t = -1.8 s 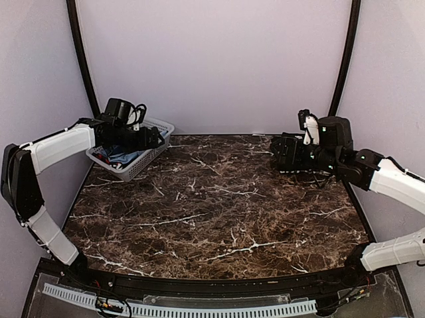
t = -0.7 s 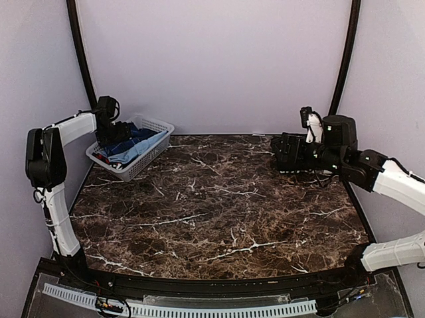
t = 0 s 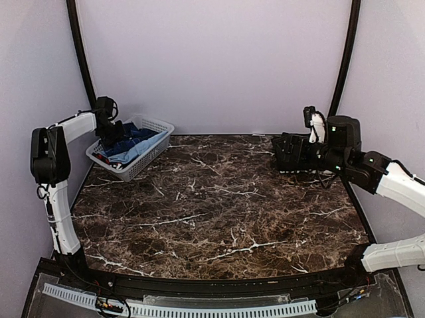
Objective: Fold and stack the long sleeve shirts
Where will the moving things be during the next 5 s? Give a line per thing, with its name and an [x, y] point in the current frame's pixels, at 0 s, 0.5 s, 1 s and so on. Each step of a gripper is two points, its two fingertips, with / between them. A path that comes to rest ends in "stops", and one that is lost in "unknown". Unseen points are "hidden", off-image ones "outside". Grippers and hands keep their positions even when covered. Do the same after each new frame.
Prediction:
blue plaid long sleeve shirt: [127, 138] [131, 124] [164, 134] [192, 175] [216, 210] [216, 210] [216, 210] [213, 210] [206, 211] stops
left gripper: [122, 133]/[120, 136] [135, 95]/[133, 98] [153, 62]/[147, 72] [200, 125]/[196, 132] [235, 178]/[232, 181] [224, 178]/[220, 181] [225, 185]/[221, 188] [228, 182]/[224, 187] [223, 178]/[220, 186] [207, 183]/[201, 189] [198, 189]/[189, 195]
right gripper: [272, 140]/[273, 149] [272, 140]/[273, 150] [272, 134]/[272, 143] [268, 145]/[268, 152] [262, 160]/[262, 166] [264, 184]/[264, 189] [270, 199]/[270, 204] [256, 193]/[256, 197] [224, 190]/[225, 194] [210, 203]/[211, 209] [208, 210]/[210, 215]

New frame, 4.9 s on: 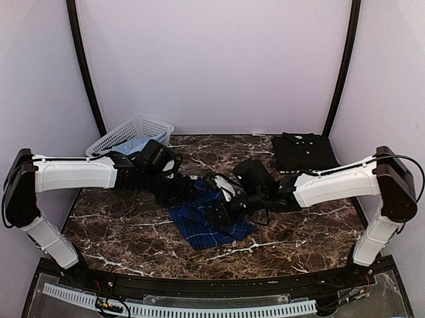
blue plaid long sleeve shirt: [207, 215] [205, 189] [202, 164] [205, 154] [215, 159] [223, 141] [244, 100] [240, 122] [216, 201] [218, 213] [218, 213]
left gripper: [197, 195]/[188, 201] [203, 142]/[198, 147] [209, 89]/[207, 93] [218, 66]/[218, 70] [225, 77]/[225, 81] [208, 68]/[208, 72] [175, 31]/[175, 35] [166, 30]/[166, 33] [180, 121]/[180, 125] [171, 140]/[170, 144] [183, 183]/[176, 188]
right gripper: [207, 214]/[209, 219] [223, 175]/[224, 179] [239, 135]/[240, 139] [248, 121]/[250, 126] [250, 132]/[252, 139] [265, 107]/[266, 113] [303, 36]/[304, 40] [307, 28]/[308, 32] [267, 120]/[267, 124] [265, 143]/[266, 149] [252, 192]/[255, 199]

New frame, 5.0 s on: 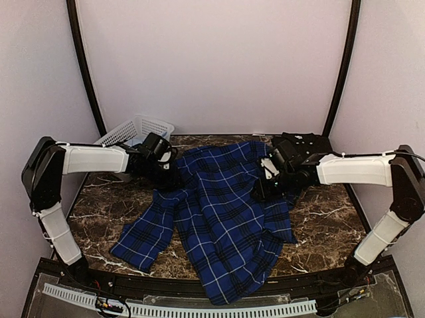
blue plaid long sleeve shirt: [218, 213] [211, 211] [206, 209] [206, 209] [206, 209] [206, 209] [207, 208] stops
white plastic laundry basket: [131, 148] [124, 148] [118, 148] stops
left gripper: [183, 184]/[177, 189] [167, 179]/[161, 182] [153, 172]/[149, 175] [163, 160]/[159, 164] [172, 148]/[169, 152] [178, 176]/[172, 180] [176, 202]/[168, 205] [167, 198]/[160, 200] [168, 197]/[161, 199] stops
right gripper: [252, 193]/[255, 200] [252, 195]/[255, 202] [253, 197]/[257, 204] [266, 200]/[269, 207] [279, 202]/[281, 209] [283, 198]/[286, 204] [290, 193]/[292, 197] [298, 185]/[300, 189] [293, 171]/[296, 178] [286, 203]/[289, 210] [281, 235]/[284, 241]

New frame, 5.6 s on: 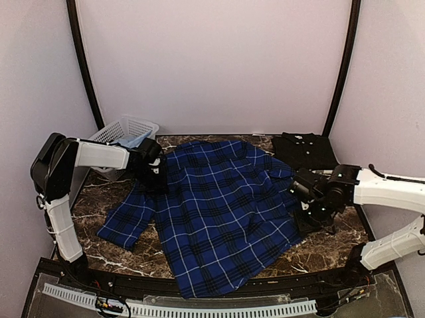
blue plaid long sleeve shirt: [212, 209] [214, 211] [215, 212] [215, 212] [215, 212] [215, 212] [218, 211] [224, 211] [226, 212] stops
left gripper: [168, 192]/[161, 195] [168, 184]/[161, 187] [168, 176]/[161, 179] [139, 197]/[127, 204] [109, 220]/[93, 230] [107, 229]/[94, 240] [122, 201]/[117, 206] [156, 154]/[155, 158] [197, 169]/[194, 174] [176, 177]/[166, 183] [174, 185]/[162, 191]
right gripper: [299, 231]/[303, 235] [286, 218]/[291, 224] [274, 206]/[278, 213] [258, 211]/[263, 218] [243, 217]/[247, 223] [241, 212]/[245, 218] [235, 189]/[239, 196] [230, 165]/[234, 173] [238, 161]/[243, 169] [239, 161]/[243, 170] [238, 165]/[242, 172]

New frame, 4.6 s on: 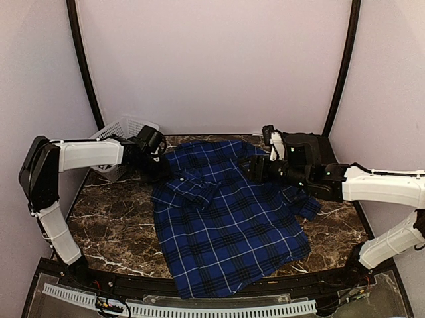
left gripper: [171, 178]/[161, 184] [175, 185]/[162, 191] [176, 182]/[165, 188] [188, 174]/[179, 180] [186, 175]/[176, 183] [172, 184]/[157, 194] [172, 183]/[157, 194] [175, 182]/[162, 193] [194, 175]/[187, 182] [212, 178]/[209, 182] [223, 189]/[219, 194]
right gripper: [239, 162]/[243, 170] [238, 165]/[242, 172] [239, 167]/[243, 174] [236, 168]/[241, 175] [234, 167]/[238, 175] [234, 166]/[239, 174] [237, 165]/[242, 173] [239, 165]/[243, 173] [233, 167]/[237, 174] [227, 171]/[230, 178] [227, 178]/[230, 185]

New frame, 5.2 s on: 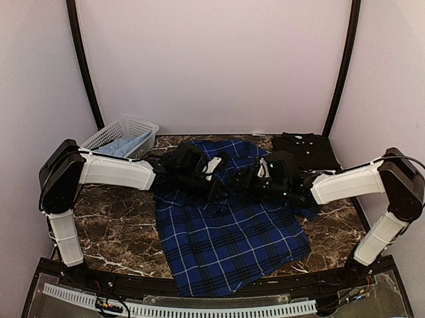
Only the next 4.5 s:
left gripper: [227, 193]/[223, 198] [229, 189]/[225, 194] [228, 181]/[224, 186] [187, 132]/[185, 136] [157, 103]/[155, 108] [154, 103]/[152, 108] [151, 102]/[150, 107] [149, 101]/[147, 105] [142, 97]/[141, 101] [119, 90]/[117, 95]
right gripper: [229, 182]/[232, 188] [228, 181]/[230, 187] [228, 173]/[230, 179] [208, 201]/[212, 208] [162, 272]/[170, 278] [143, 287]/[153, 289] [136, 290]/[145, 293] [129, 293]/[138, 297] [135, 293]/[145, 297] [152, 289]/[164, 292]

